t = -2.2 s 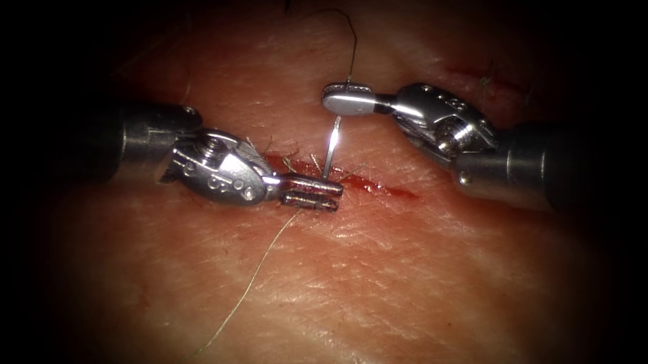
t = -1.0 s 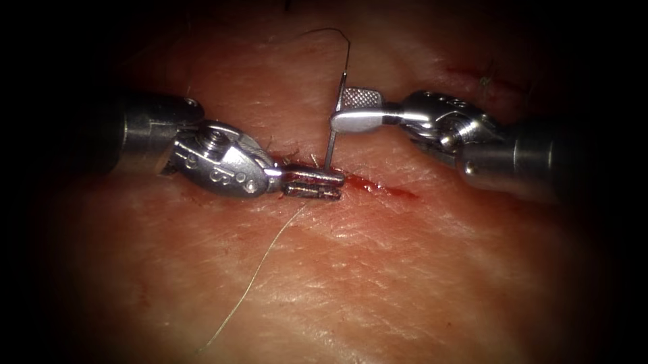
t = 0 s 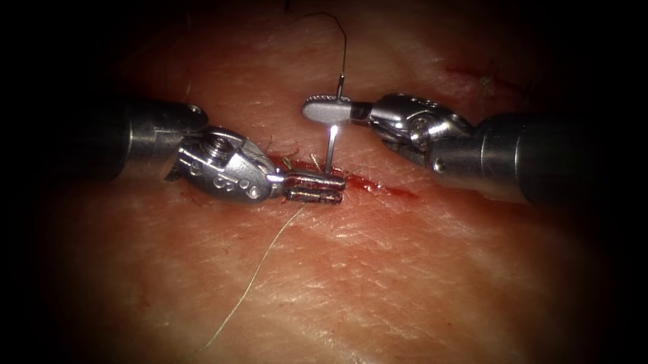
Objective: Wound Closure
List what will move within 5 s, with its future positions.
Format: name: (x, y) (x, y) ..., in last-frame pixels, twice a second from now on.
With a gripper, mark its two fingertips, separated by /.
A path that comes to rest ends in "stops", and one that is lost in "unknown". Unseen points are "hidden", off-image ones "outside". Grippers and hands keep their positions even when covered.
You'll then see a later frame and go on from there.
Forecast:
curved suture needle: (333, 136) (377, 156) (391, 149) (386, 129) (382, 127) (377, 137) (371, 152) (364, 167) (360, 193) (360, 224) (362, 223)
left gripper: (344, 183)/(341, 198) (355, 206)/(339, 244) (358, 209)/(343, 248) (354, 206)/(344, 237) (348, 206)/(340, 234) stops
right gripper: (306, 101)/(303, 110) (359, 106)/(357, 120) (385, 88)/(381, 104) (379, 75)/(373, 92) (366, 87)/(360, 104) (355, 105)/(350, 121) (348, 124)/(344, 138) (341, 142)/(338, 155) (336, 173)/(333, 183) (335, 208)/(332, 216) (337, 203)/(334, 212)

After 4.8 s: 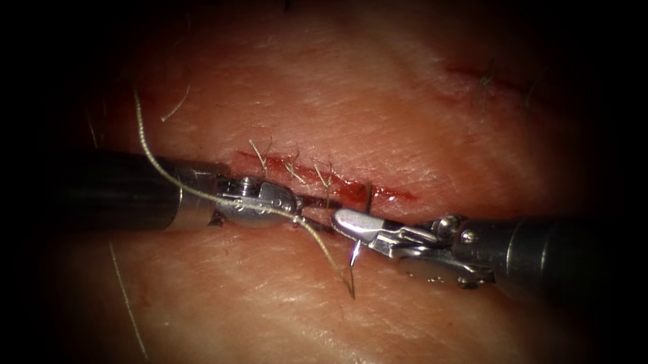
curved suture needle: (360, 234) (364, 207) (363, 204) (359, 208) (355, 210) (351, 208) (347, 206) (348, 205) (355, 200) (352, 204) (346, 208)
right gripper: (335, 214)/(332, 223) (339, 186)/(337, 194) (338, 183)/(336, 191) (334, 188)/(332, 196) (329, 191)/(327, 199) (326, 190)/(324, 199) (323, 190)/(321, 199) (323, 191)/(321, 199) (332, 186)/(330, 194) (329, 188)/(327, 197) (324, 191)/(322, 200)

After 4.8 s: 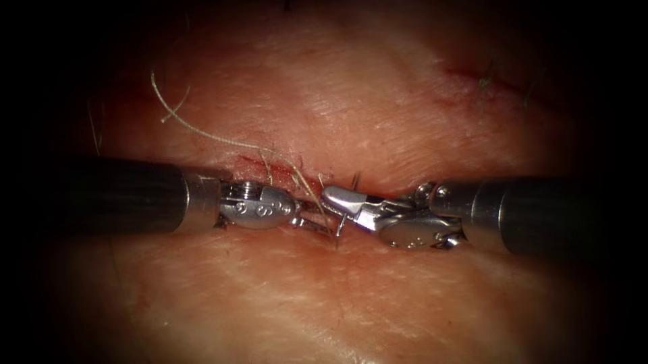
curved suture needle: (346, 207) (346, 210) (346, 214) (348, 214) (360, 203) (377, 186) (378, 176) (375, 167) (369, 165) (365, 168) (362, 169)
right gripper: (324, 190)/(322, 199) (325, 192)/(323, 201) (324, 196)/(322, 206) (326, 196)/(324, 206) (340, 181)/(337, 192) (362, 157)/(357, 169) (365, 144)/(359, 158) (364, 133)/(358, 148) (357, 131)/(352, 147) (350, 133)/(346, 148) (344, 131)/(341, 147)

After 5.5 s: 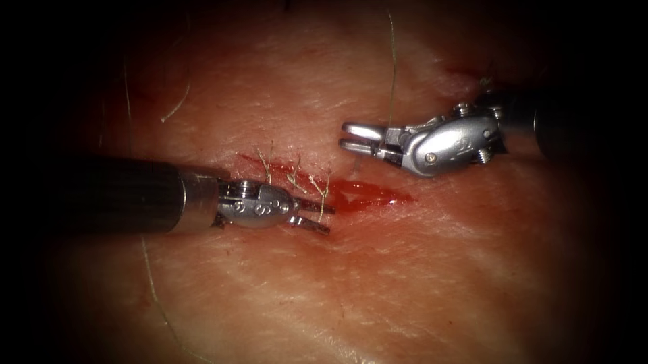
curved suture needle: (361, 166) (360, 164) (359, 163) (358, 162) (358, 162) (355, 168) (351, 188) (352, 204) (353, 203) (353, 198) (353, 196)
left gripper: (335, 210)/(330, 231) (335, 210)/(330, 231) (335, 210)/(330, 231) (335, 210)/(330, 231) (335, 210)/(330, 231) (335, 210)/(330, 231) (335, 210)/(329, 231) (336, 213)/(330, 235) (335, 213)/(329, 236) (336, 201)/(329, 233) (349, 194)/(340, 246)
right gripper: (342, 126)/(339, 144) (340, 125)/(338, 142) (339, 123)/(337, 140) (339, 120)/(337, 137) (338, 117)/(336, 134) (335, 116)/(333, 131) (327, 138)/(326, 149) (328, 157)/(325, 179) (340, 158)/(336, 185) (370, 152)/(368, 179) (393, 152)/(392, 181)

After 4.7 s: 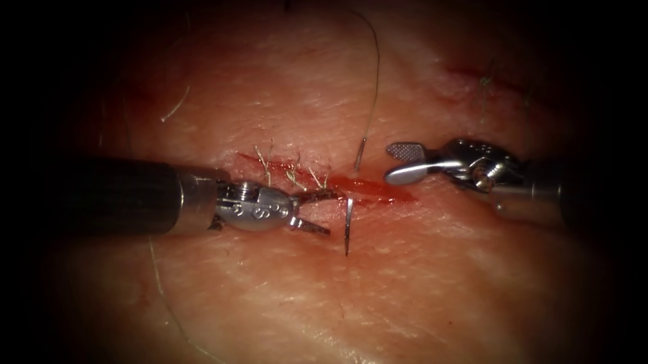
curved suture needle: (352, 196) (353, 195) (353, 196) (353, 194) (347, 195) (350, 190) (359, 160) (365, 139) (363, 154) (361, 169) (359, 183)
left gripper: (337, 194)/(330, 233) (357, 193)/(347, 255) (360, 190)/(349, 246) (364, 204)/(356, 239) (357, 228)/(353, 240) (356, 232)/(351, 247) (367, 195)/(361, 211) (375, 170)/(370, 187) (374, 188)/(371, 206) (374, 207)/(372, 226) (376, 226)/(375, 242)
right gripper: (386, 149)/(385, 178) (398, 155)/(397, 183) (394, 165)/(392, 195) (393, 164)/(391, 194) (395, 164)/(393, 195) (396, 170)/(394, 203) (399, 177)/(398, 211) (403, 183)/(403, 217) (407, 182)/(411, 213) (411, 181)/(419, 209) (386, 169)/(392, 194)

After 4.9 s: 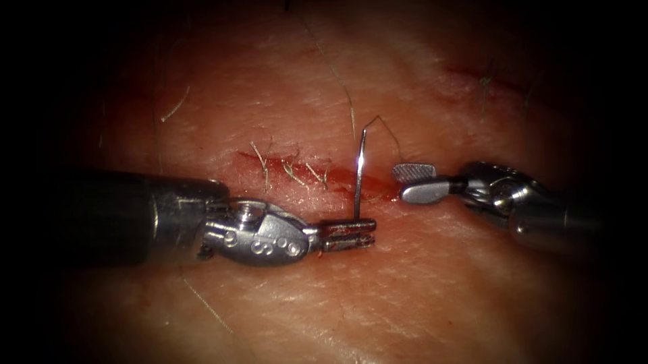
curved suture needle: (359, 182) (359, 187) (362, 192) (386, 199) (390, 195) (381, 202) (389, 209) (393, 209) (390, 205) (390, 207) (397, 197)
left gripper: (376, 224)/(375, 241) (379, 232)/(377, 246) (382, 236)/(380, 250) (366, 241)/(360, 258) (344, 212)/(338, 223) (337, 217)/(331, 227) (339, 225)/(335, 236) (340, 226)/(336, 236) (337, 223)/(333, 234) (335, 222)/(332, 234) (336, 171)/(309, 267)
right gripper: (393, 170)/(399, 195) (358, 167)/(362, 189) (341, 162)/(345, 182) (376, 161)/(376, 174) (394, 159)/(393, 170) (389, 170)/(388, 181) (388, 155)/(382, 191) (399, 163)/(390, 202) (410, 178)/(397, 213) (400, 174)/(396, 184) (413, 164)/(409, 178)

